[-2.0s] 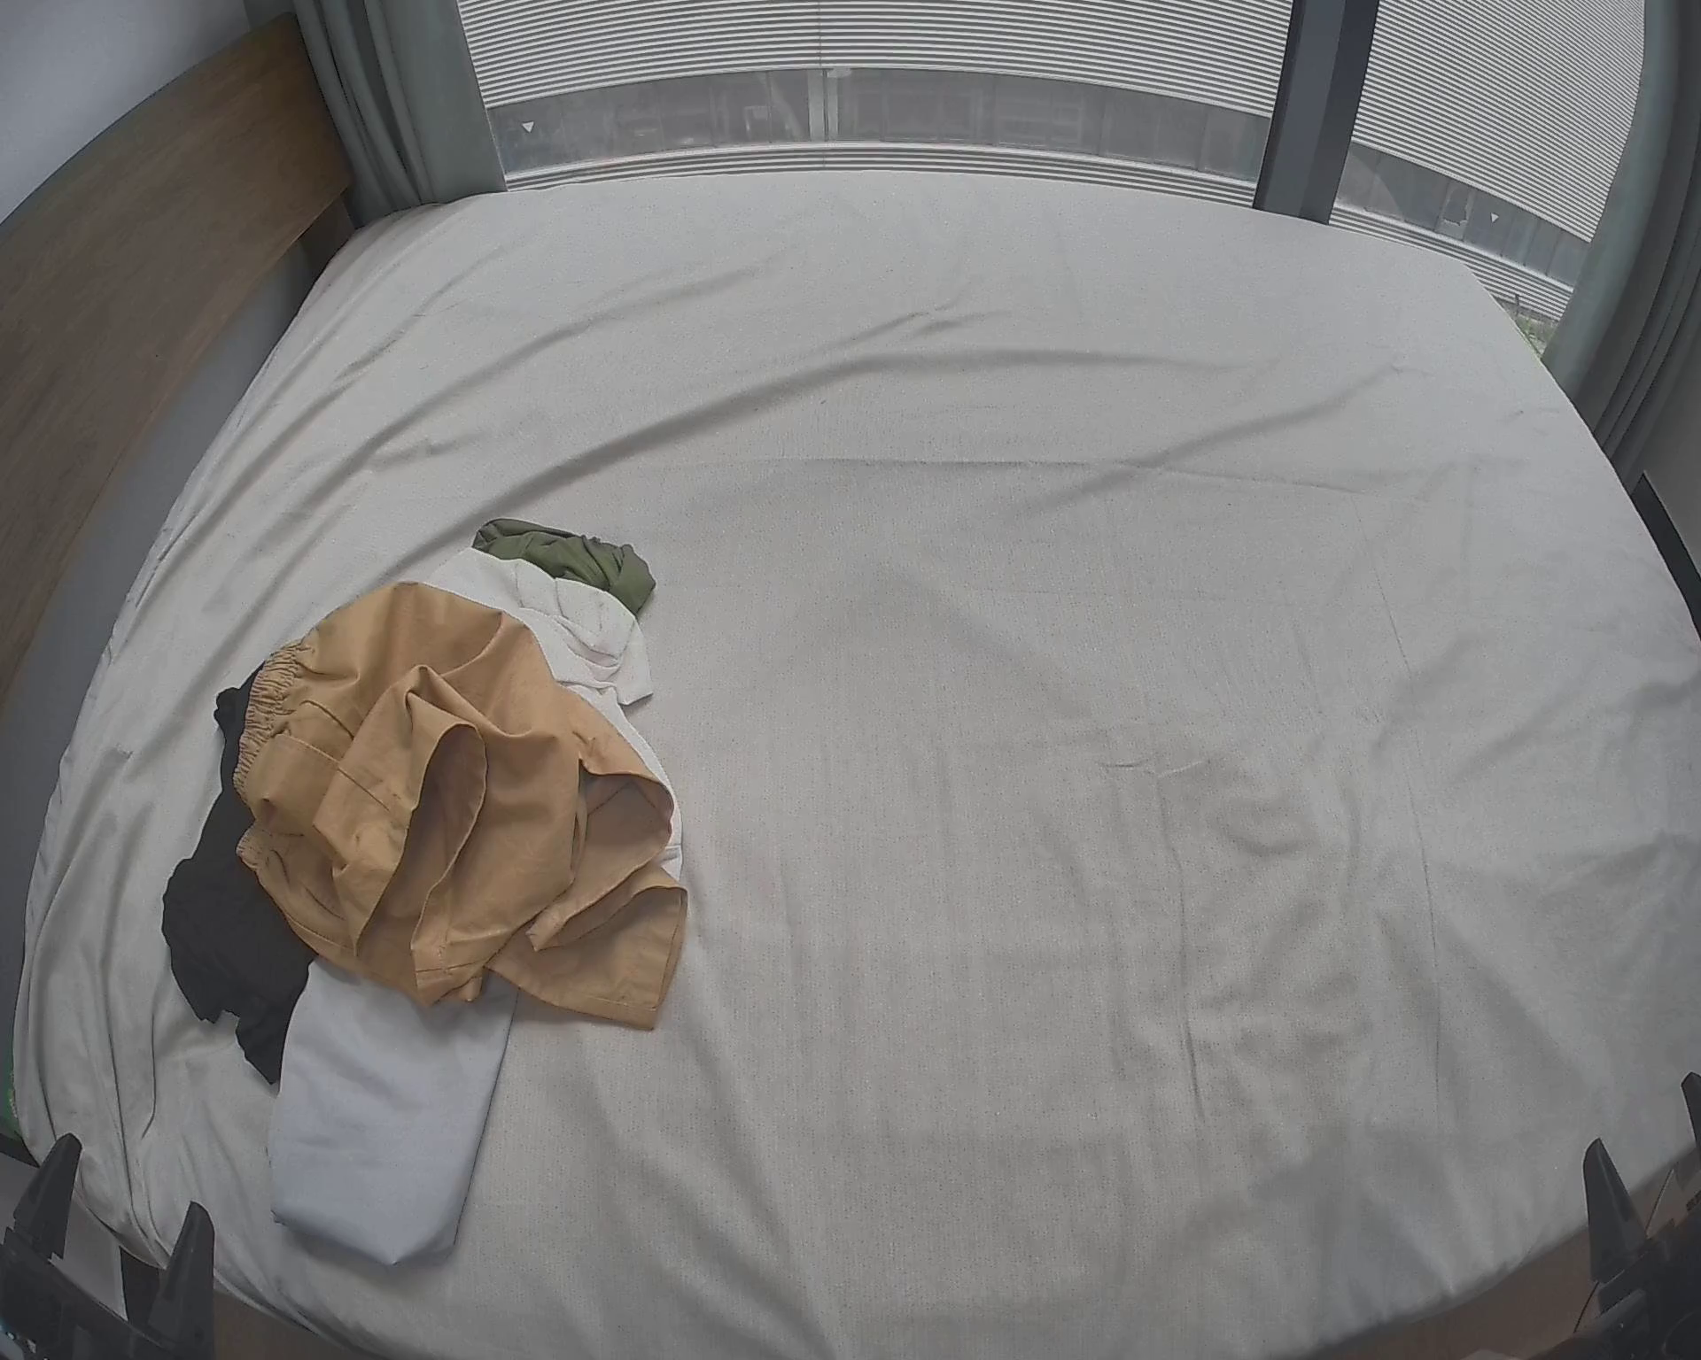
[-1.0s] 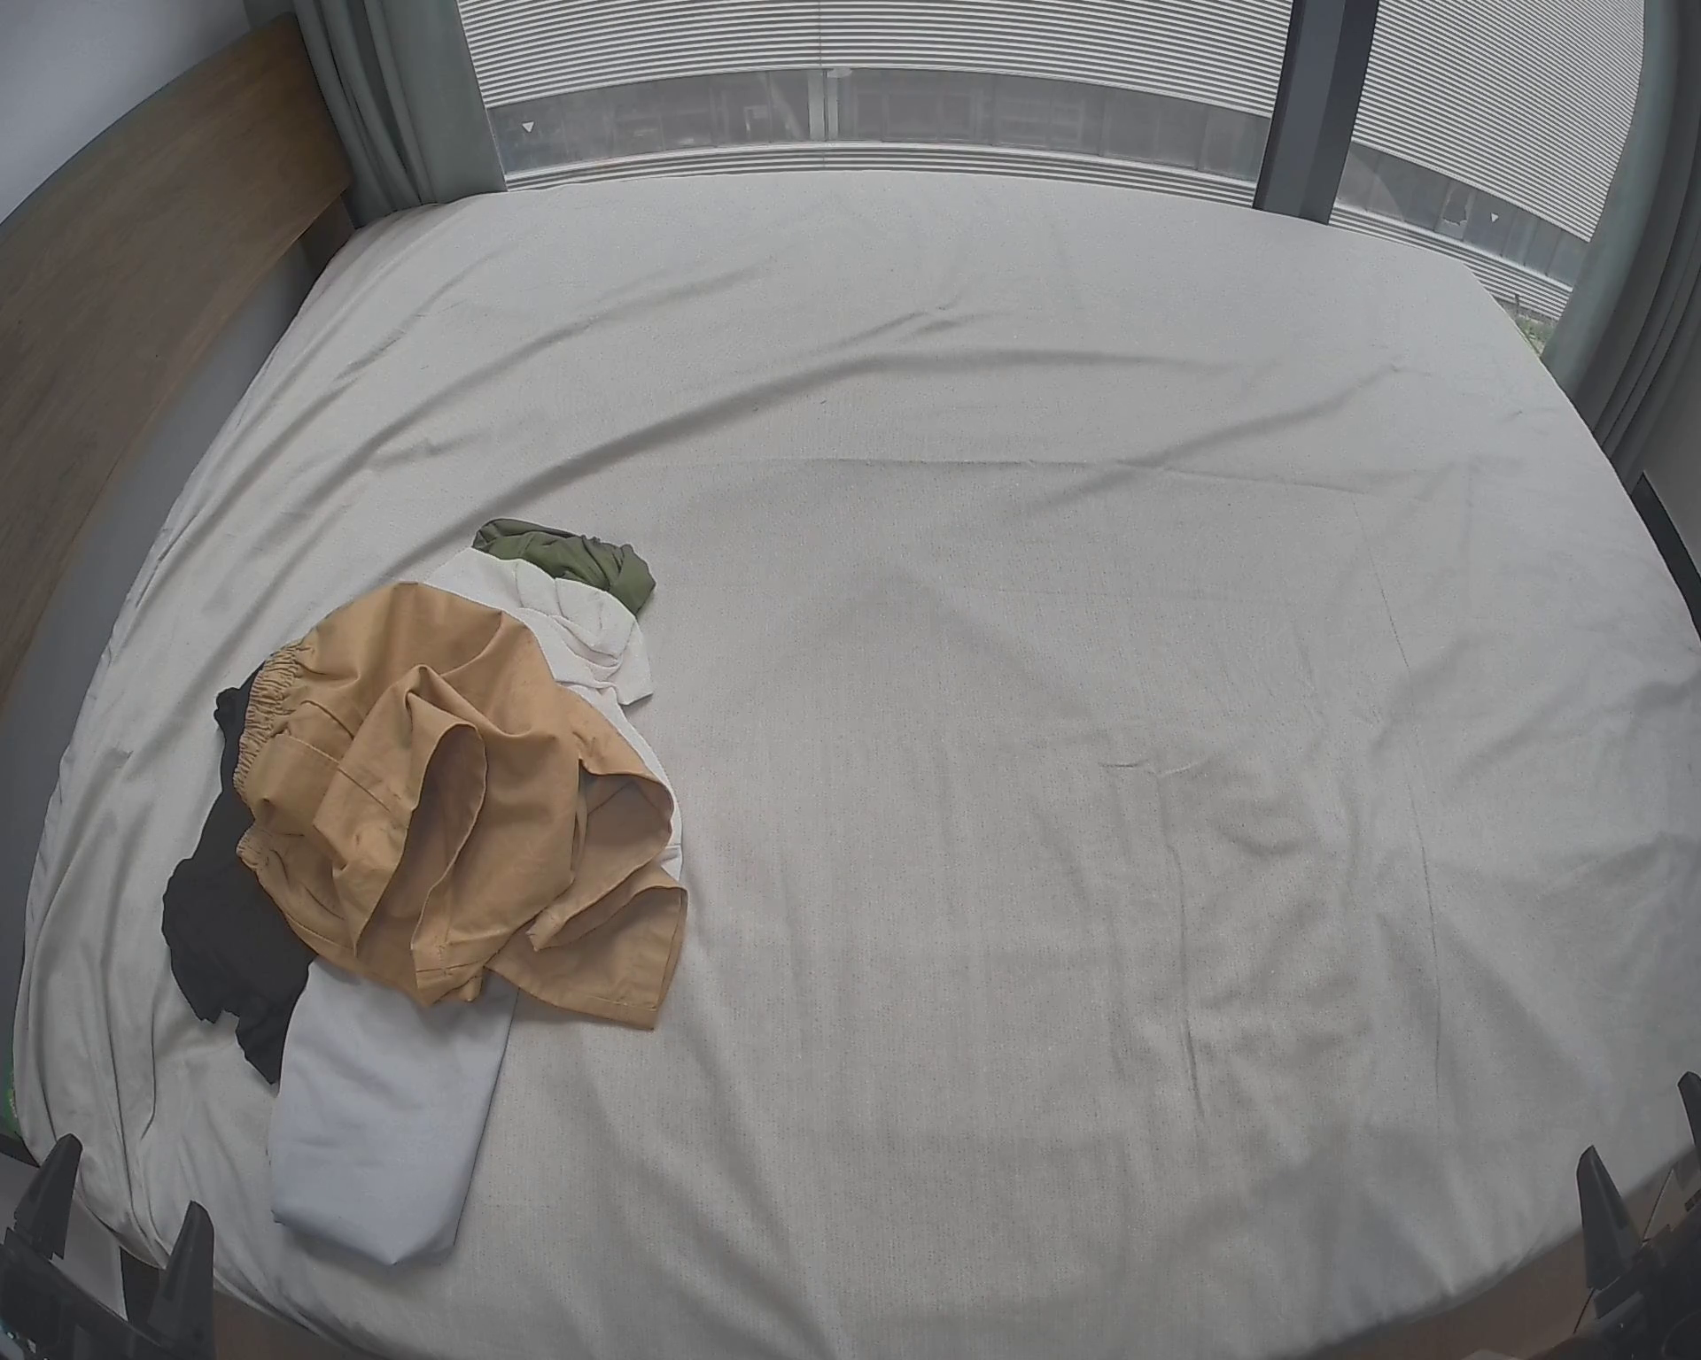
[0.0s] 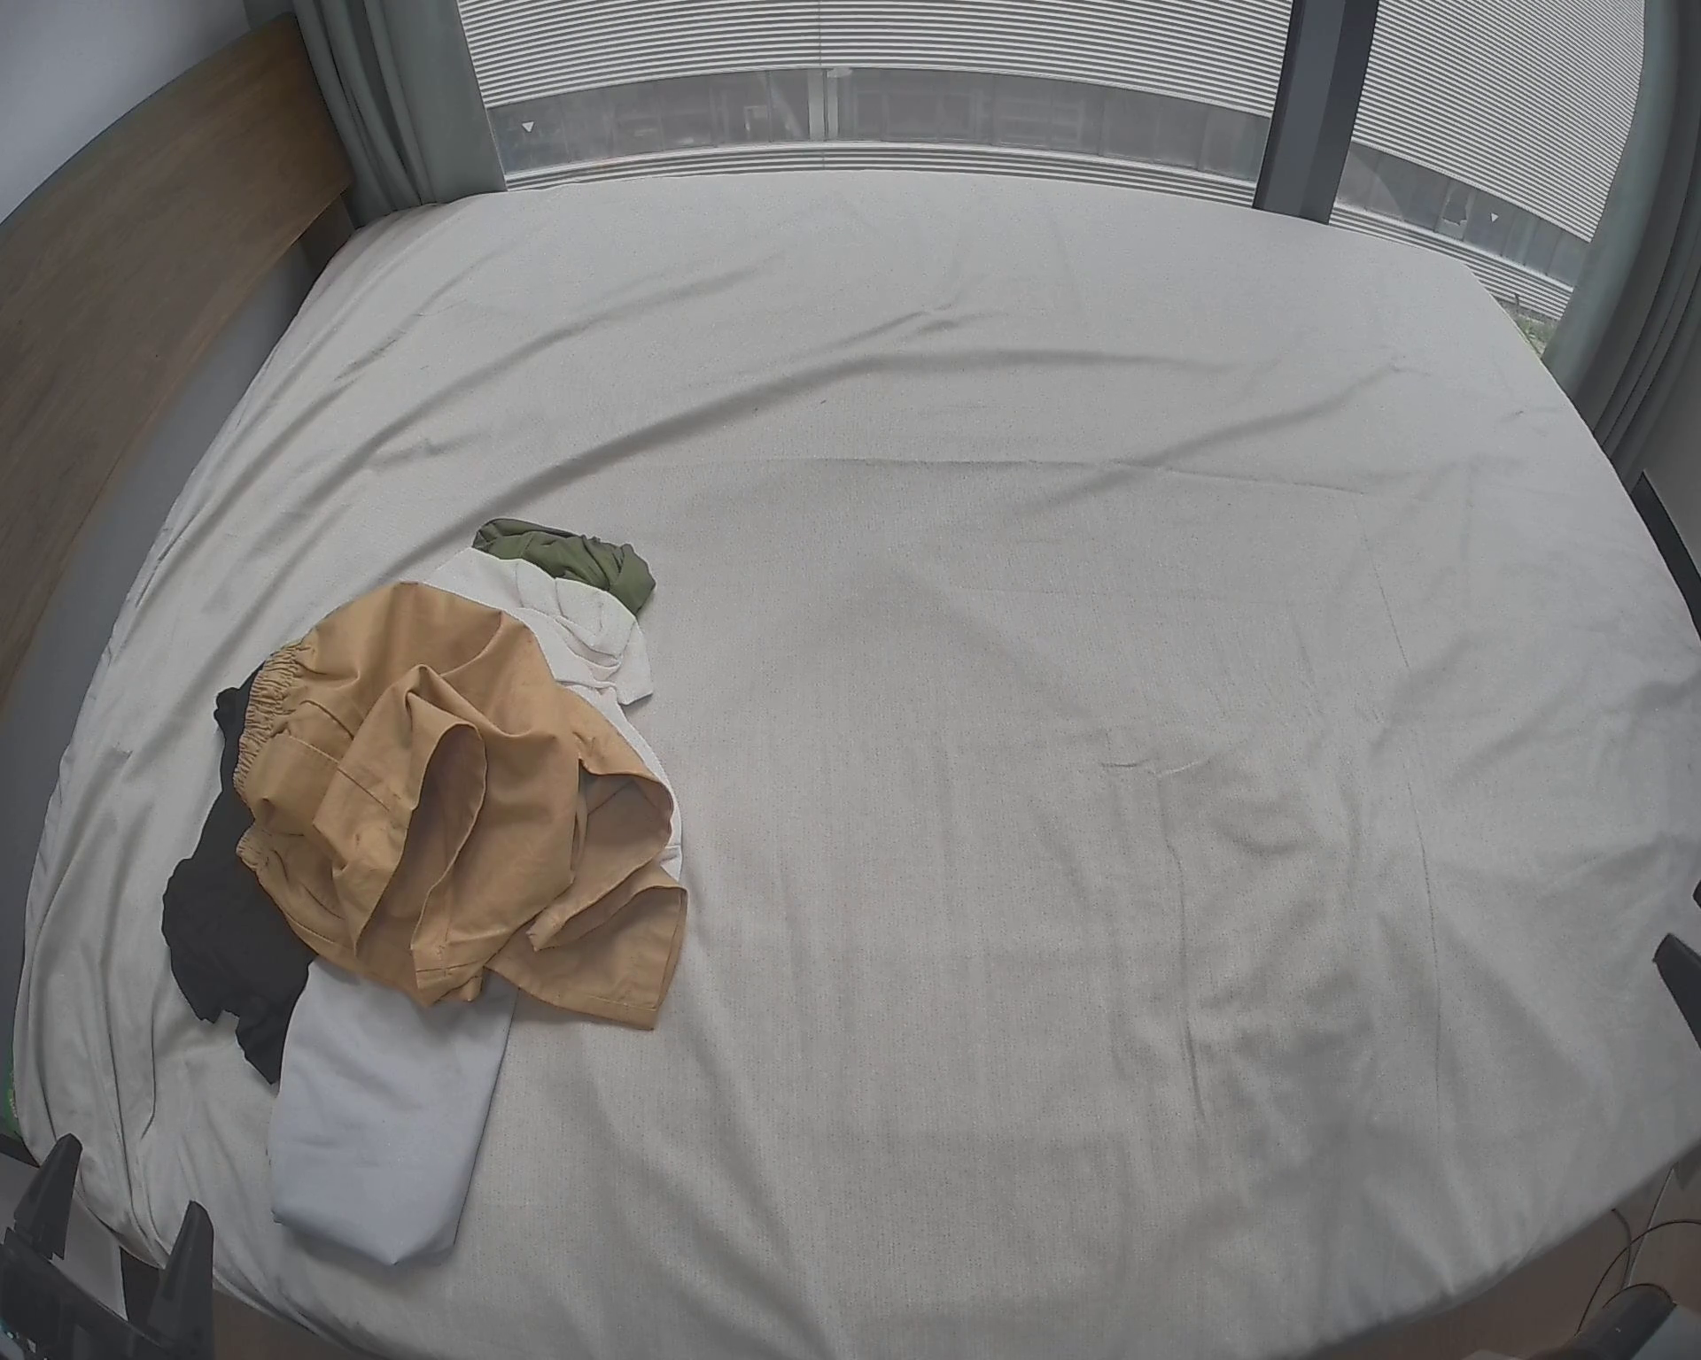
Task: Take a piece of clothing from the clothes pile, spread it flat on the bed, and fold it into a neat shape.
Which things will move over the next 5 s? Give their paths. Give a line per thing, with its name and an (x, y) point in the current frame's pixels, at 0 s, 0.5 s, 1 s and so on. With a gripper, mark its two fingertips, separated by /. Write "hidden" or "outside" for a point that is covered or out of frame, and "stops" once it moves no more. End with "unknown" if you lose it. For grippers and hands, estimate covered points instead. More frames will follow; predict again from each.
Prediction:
robot's right gripper: (1667, 916)/outside (1574, 799)/(1610, 769) (1403, 763)/(1462, 745) (1219, 758)/(1306, 737) (977, 793)/(1096, 768) (814, 830)/(950, 810) (693, 889)/(834, 868) (628, 946)/(764, 924) (587, 992)/(716, 976) (567, 996)/(692, 991) (553, 988)/(674, 987)

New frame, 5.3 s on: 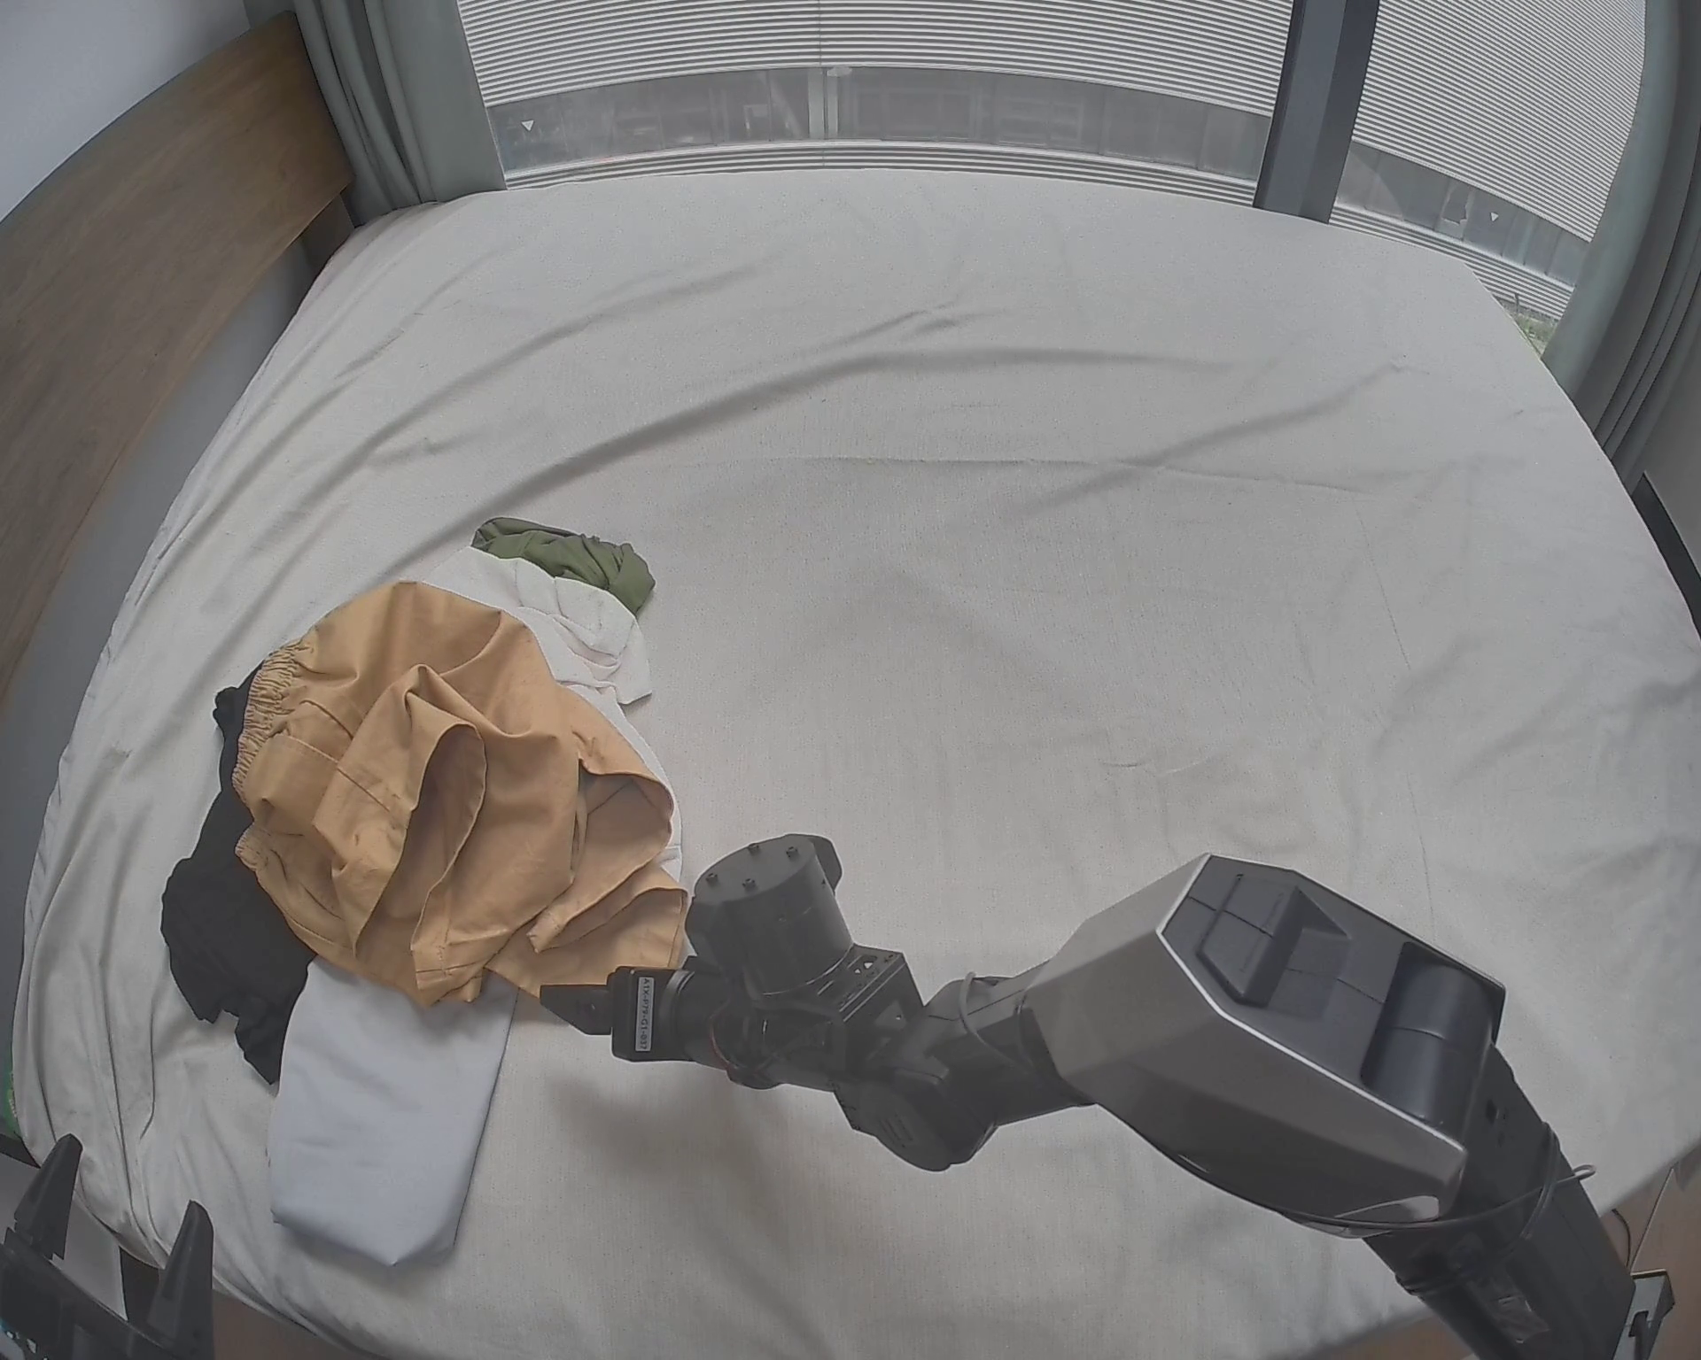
tan shorts: (452, 802) (458, 809) (465, 815) (481, 829) (510, 855) (548, 887) (601, 916) (680, 954) (729, 977) (778, 1001) (824, 1024)
robot's right gripper: (549, 982)/(668, 985) (609, 984)/(616, 985) (657, 1010)/(664, 1010) (714, 1050)/(722, 1050) (784, 1107)/(792, 1107) (834, 1137)/(842, 1136) (923, 1149)/(930, 1149) (1025, 1164)/(1032, 1163) (1087, 1189)/(1094, 1188) (1154, 1193)/(1160, 1192) (1201, 1185)/(1207, 1184)

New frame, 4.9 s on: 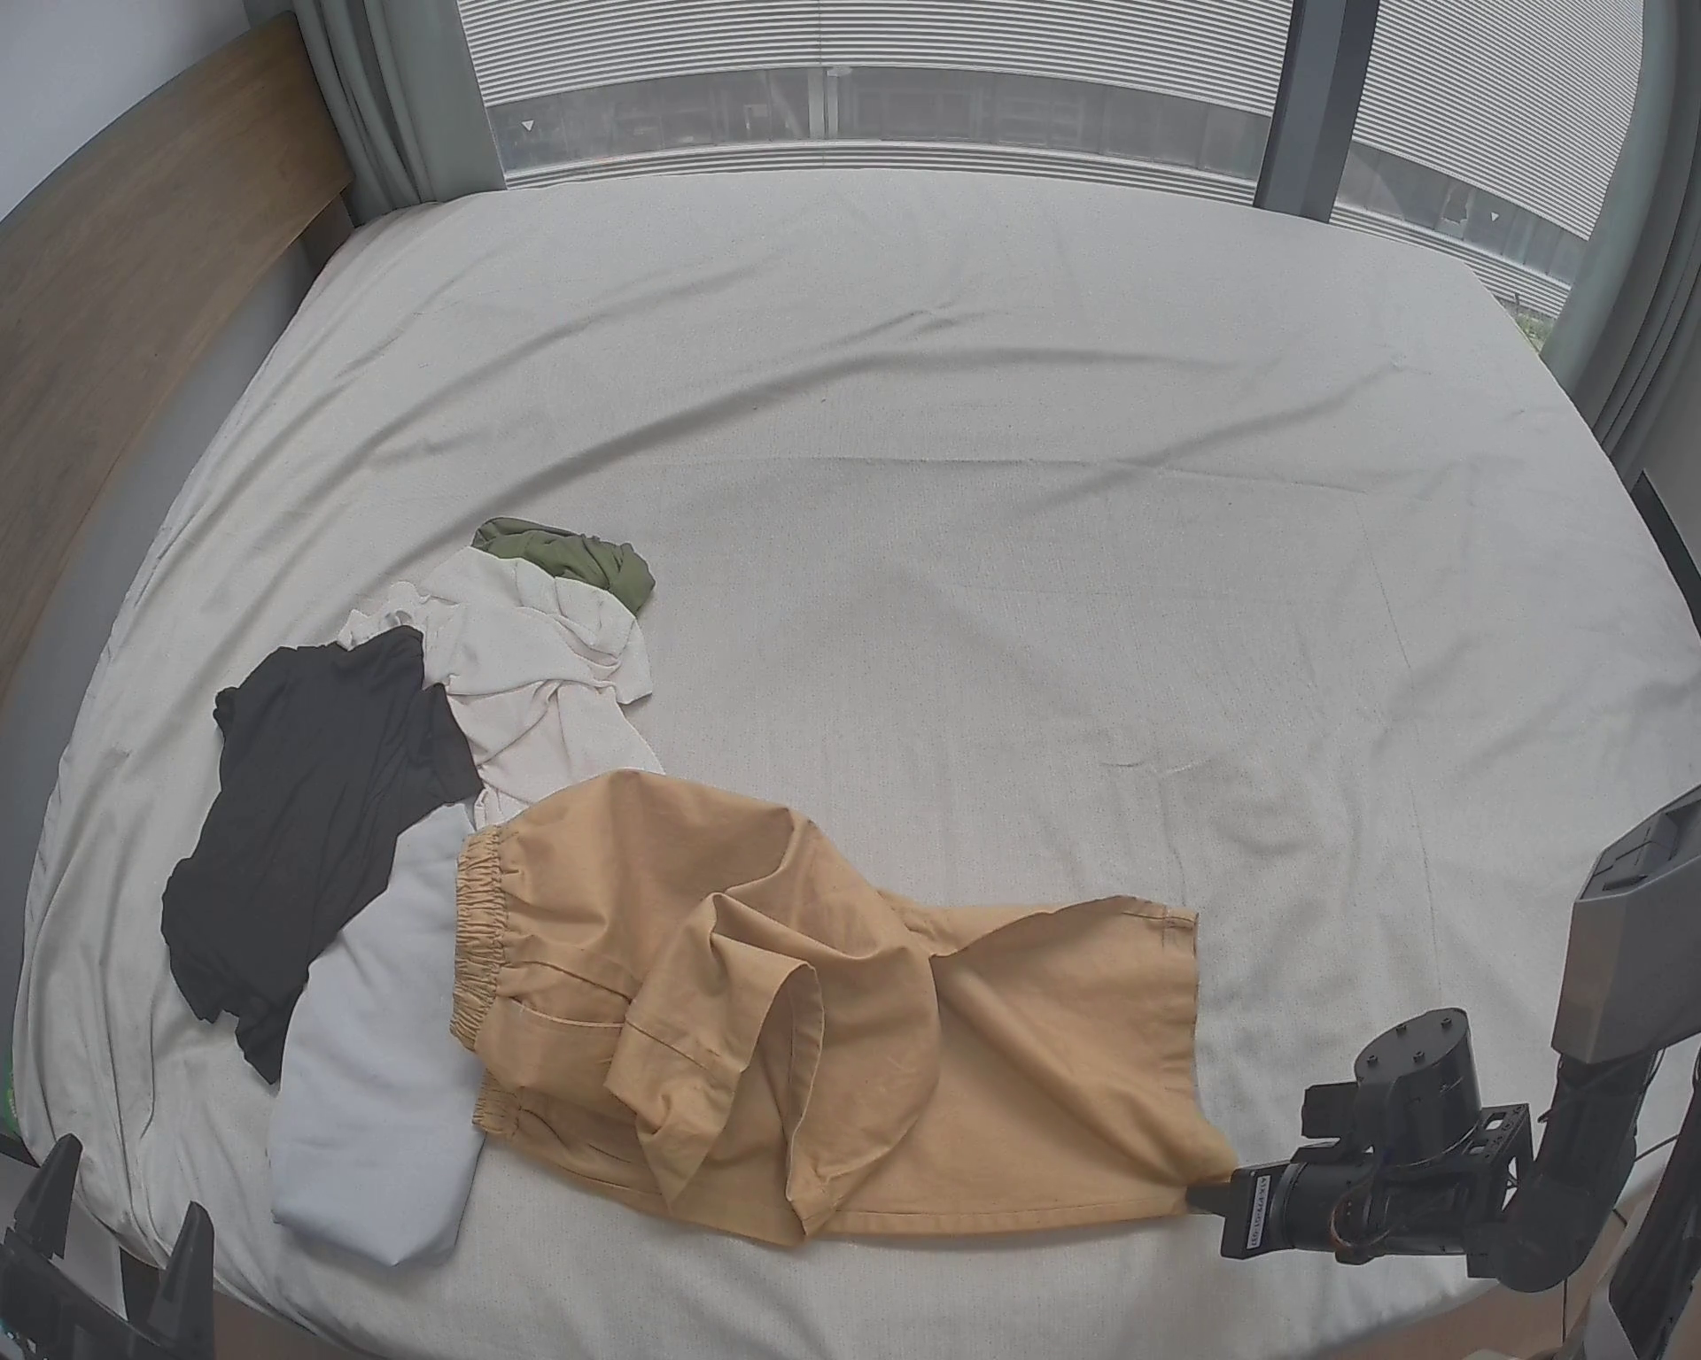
tan shorts: (816, 1020) (857, 1042) (898, 1064) (930, 1076) stops
robot's right gripper: (1196, 1185)/(1202, 1184) (1234, 1199)/(1240, 1198) (1288, 1197)/(1294, 1196) (1311, 1203)/(1317, 1202) (1315, 1209)/(1321, 1208) (1281, 1159)/(1380, 1145) (1231, 1139)/(1326, 1094) (1106, 1123)/(1206, 1057) (963, 1146)/(1078, 1076) (872, 1177)/(992, 1105) (811, 1187)/(932, 1121)

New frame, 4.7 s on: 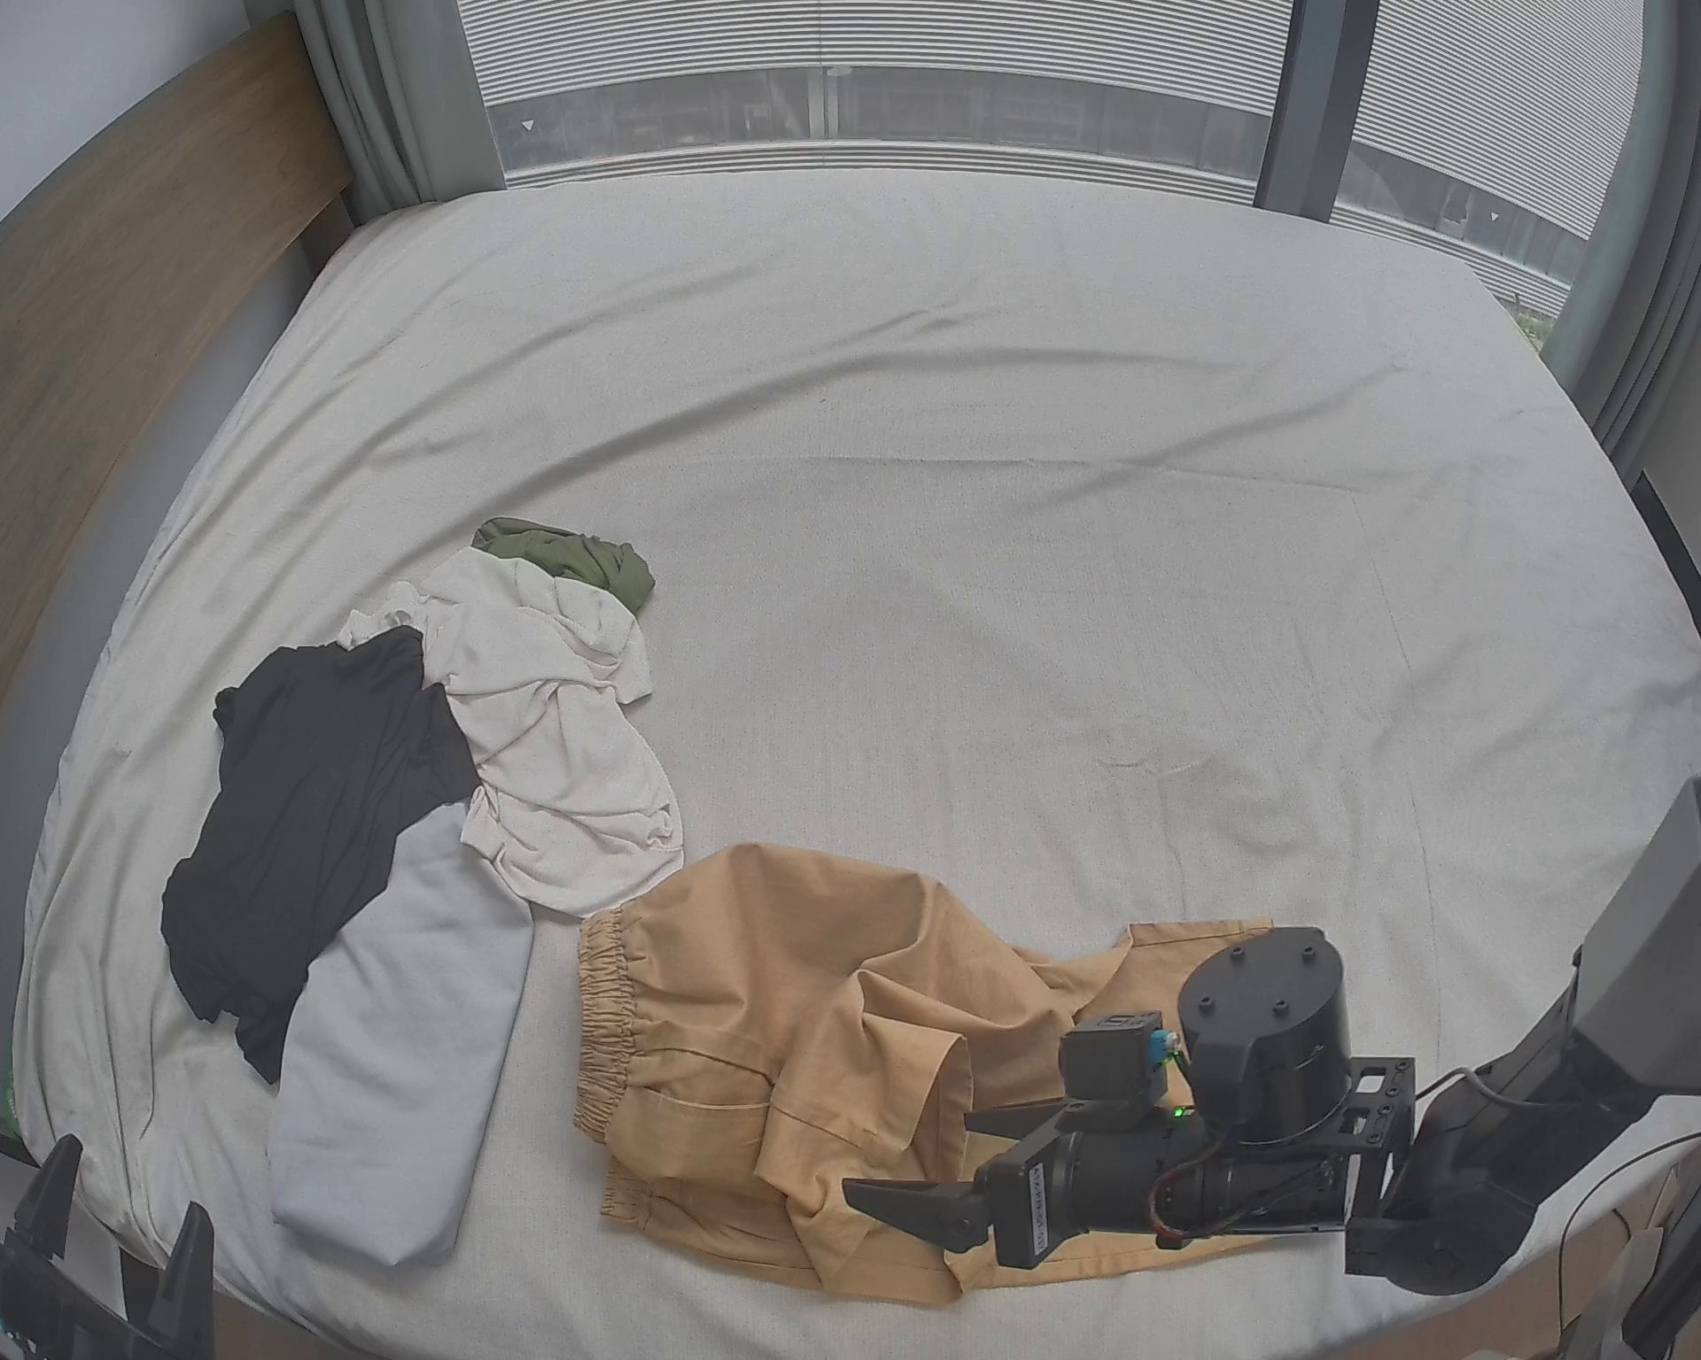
robot's right gripper: (840, 1179)/(960, 1111) (787, 1185)/(909, 1122) (777, 1177)/(872, 1129) (852, 1087)/(858, 1084) (833, 1076)/(860, 1065) (740, 1161)/(857, 1106) (710, 1166)/(827, 1109) (712, 1141)/(803, 1099) (768, 1105)/(773, 1102) (884, 1038)/(889, 1035) (1052, 923)/(1056, 922)

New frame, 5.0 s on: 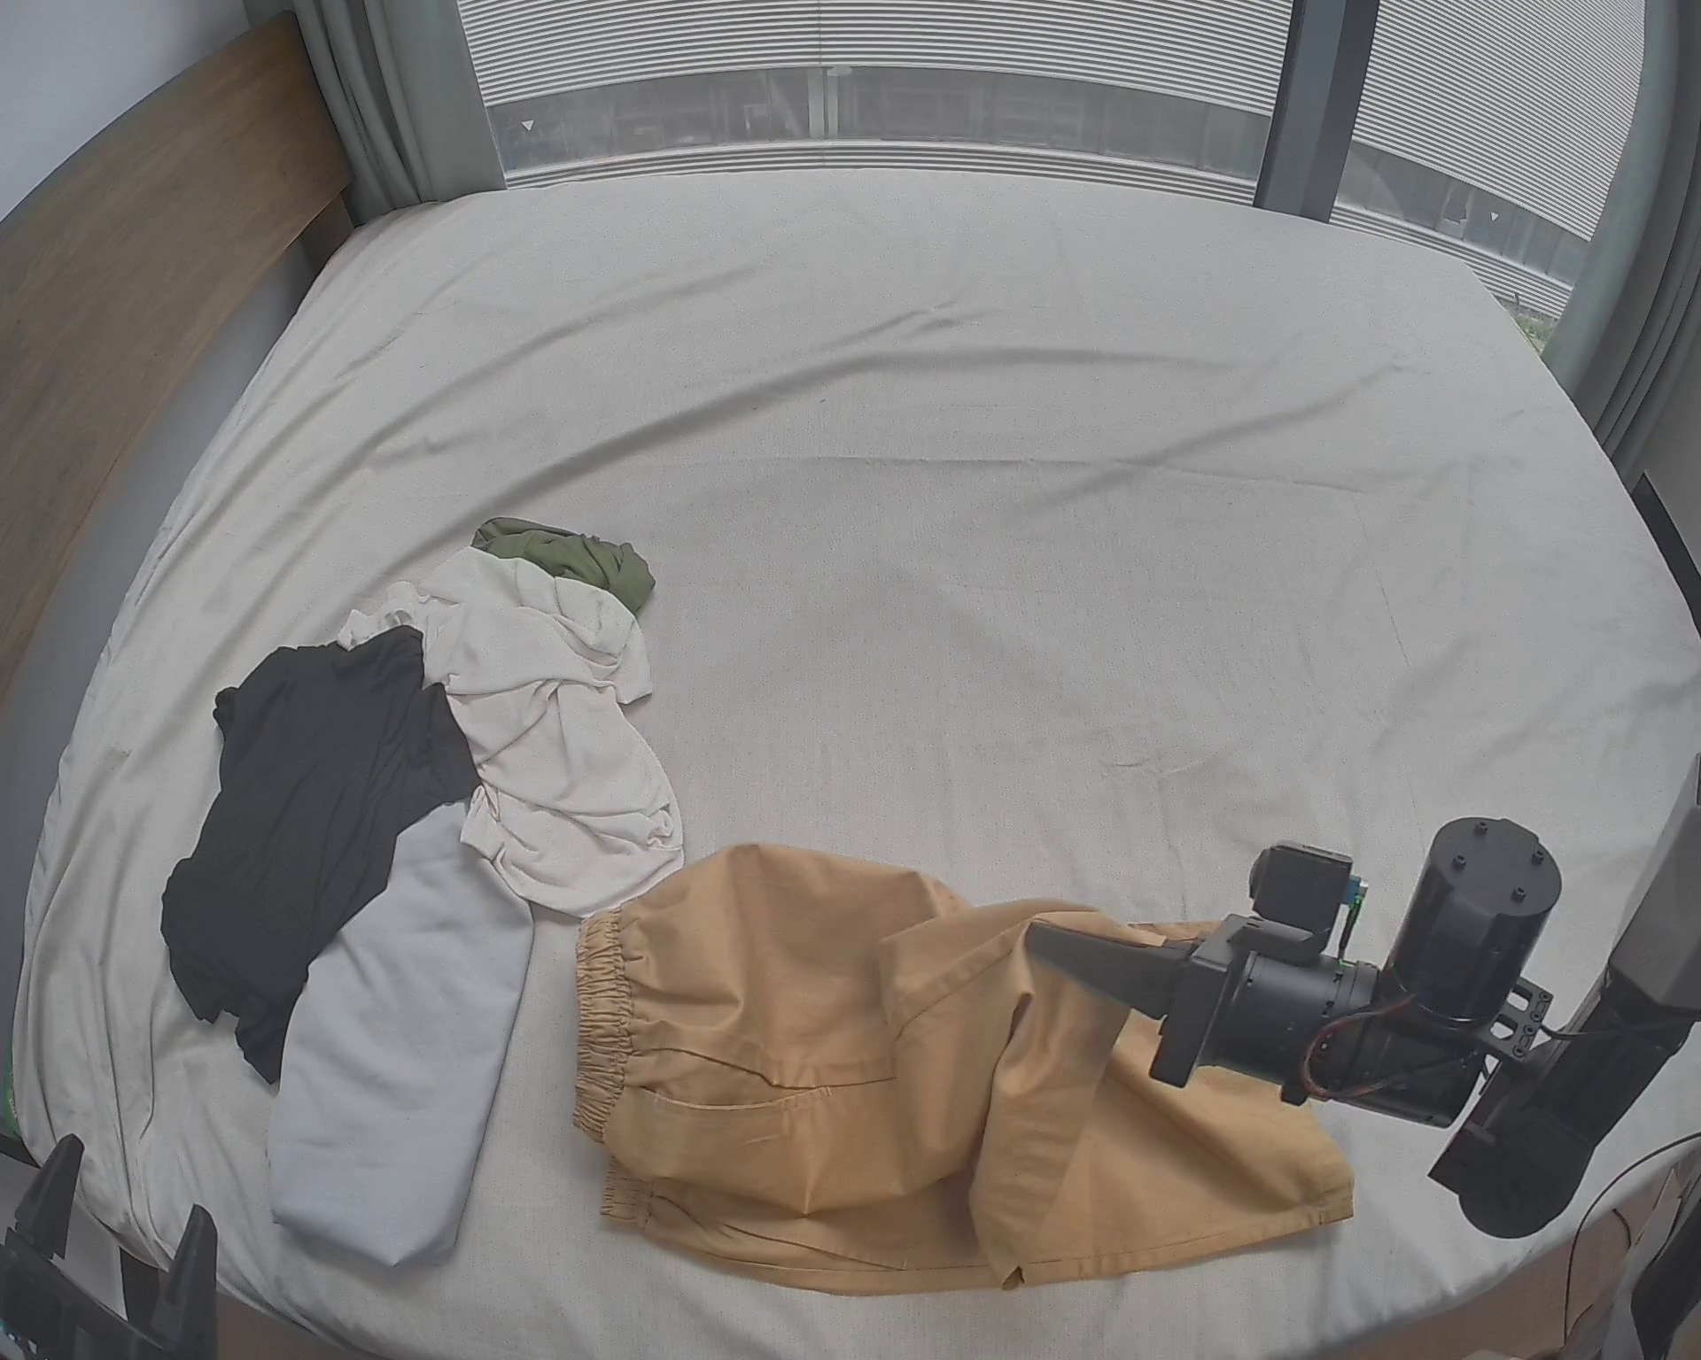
robot's left gripper: (78, 1137)/(198, 1208) (78, 1137)/(199, 1209) outside/(95, 1128) (10, 824)/(52, 872) (187, 730)/(240, 774) (313, 753)/(385, 789) (382, 888)/(463, 926) (441, 938)/(529, 968) (487, 997)/(573, 1023) (513, 1013)/(600, 1035) (550, 1029)/(636, 1052)
robot's right gripper: (1044, 922)/(1048, 920) (1158, 901)/(1161, 900) (1213, 875)/(1215, 874) (1217, 866)/(1219, 865) (1214, 850)/(1216, 849) (1220, 851)/(1222, 850) (1225, 822)/(1227, 821) (1219, 823)/(1221, 823) (1228, 815)/(1230, 814) stops

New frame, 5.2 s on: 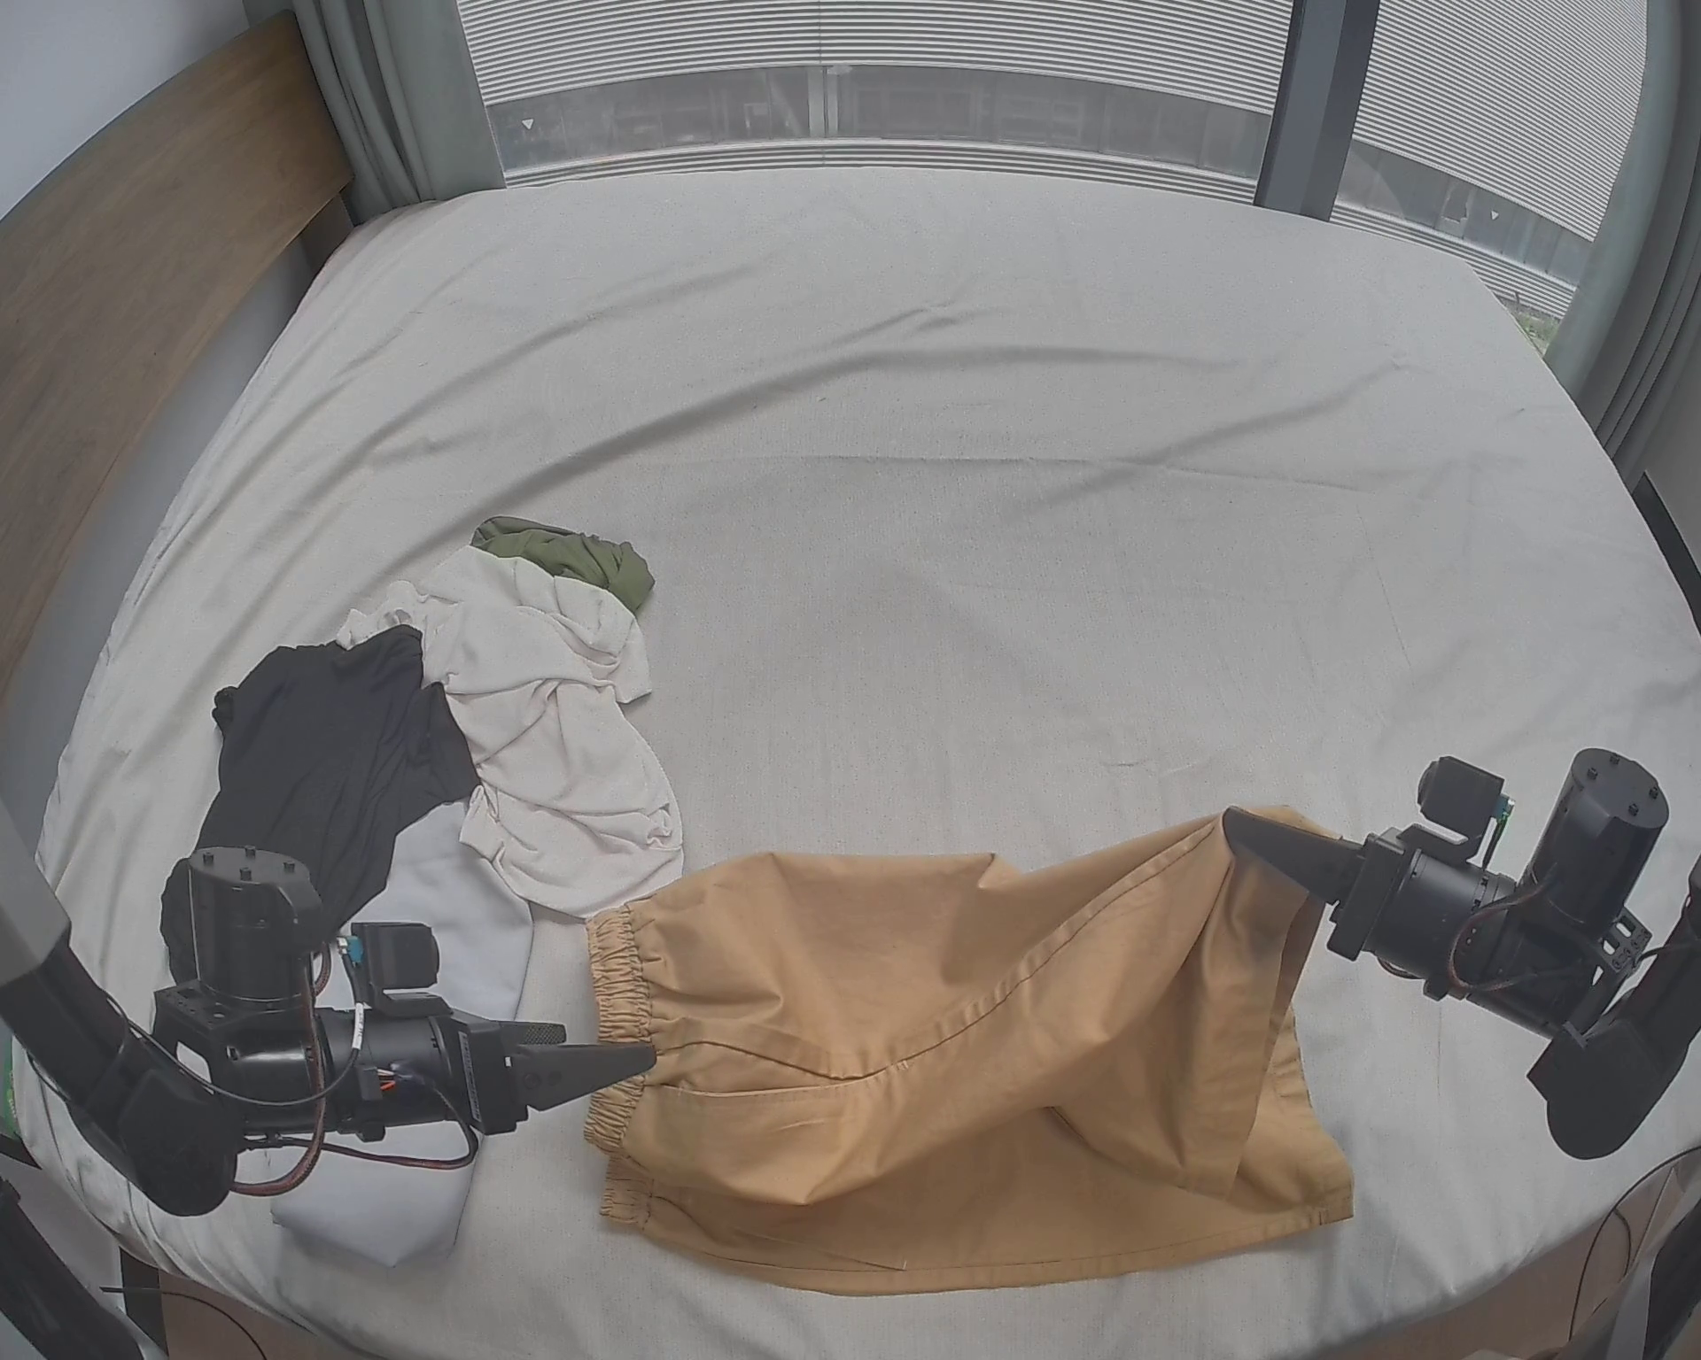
tan shorts: (965, 1060) (966, 1060) (967, 1060) (970, 1060) (972, 1060) (973, 1053) (971, 1033) (968, 1009) (965, 981) (965, 958) (965, 946)
robot's left gripper: (566, 1030)/(651, 1054) (617, 1039)/(699, 1060) (659, 1049)/(736, 1073) (685, 1083)/(764, 1105) (723, 1094)/(727, 1096) (711, 1034)/(714, 1036) (676, 904)/(680, 905) (637, 840)/(641, 840) (608, 791)/(611, 791) (594, 768)/(597, 768) (582, 736)/(585, 736)
robot's right gripper: (1232, 810)/(1234, 809) (1230, 812)/(1232, 812) (1229, 811)/(1232, 811) (1229, 812)/(1231, 812) (1228, 809)/(1230, 809) (1233, 793)/(1236, 793) (1256, 762)/(1258, 762) (1286, 722)/(1288, 722) (1323, 676)/(1324, 677) (1351, 641)/(1353, 642) (1363, 618)/(1364, 619)

